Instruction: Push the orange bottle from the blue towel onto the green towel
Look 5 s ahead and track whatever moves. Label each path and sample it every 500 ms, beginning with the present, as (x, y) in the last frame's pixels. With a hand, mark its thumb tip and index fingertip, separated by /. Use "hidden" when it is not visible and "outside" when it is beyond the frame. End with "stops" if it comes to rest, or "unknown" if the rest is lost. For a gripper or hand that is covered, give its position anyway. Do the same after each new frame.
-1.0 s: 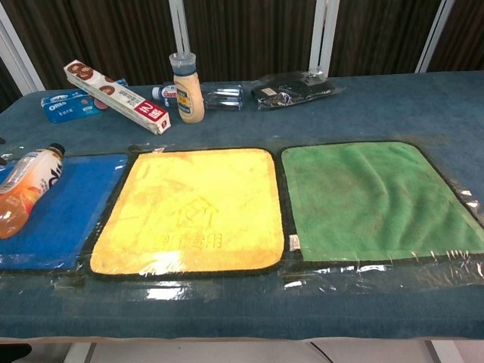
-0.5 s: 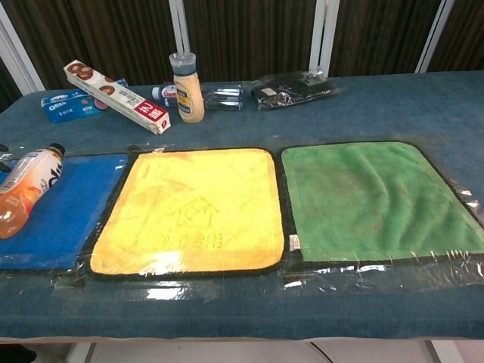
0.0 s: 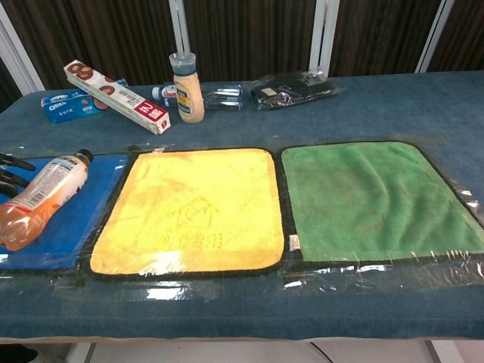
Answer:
orange drink bottle: (42, 201) (51, 203) (71, 205) (112, 199) (137, 194) (152, 192) (181, 187) (211, 182) (218, 181) (247, 181) (273, 183)
black five-fingered robot hand: (17, 193)/(35, 169) (14, 206)/(39, 187) (24, 206)/(56, 193) (64, 188)/(90, 181) (93, 170)/(113, 168) (115, 157)/(129, 161) (140, 150)/(153, 156) (174, 141)/(183, 153) (198, 134)/(201, 155) (230, 129)/(229, 155) (257, 127)/(252, 157)

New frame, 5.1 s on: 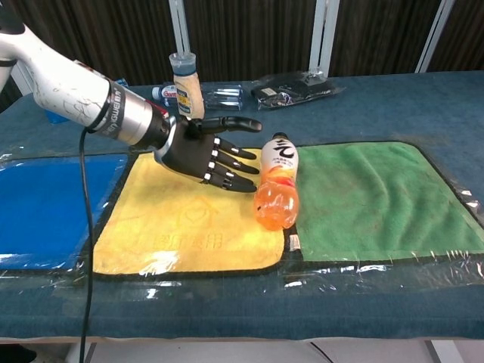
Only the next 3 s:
orange drink bottle: (278, 183) (293, 185) (322, 188) (344, 191) (359, 191) (366, 191) (366, 191)
black five-fingered robot hand: (262, 126)/(256, 157) (279, 130)/(272, 162) (309, 135)/(299, 169) (334, 135)/(319, 169) (347, 129)/(329, 159) (301, 125)/(291, 130) (229, 131)/(234, 106)

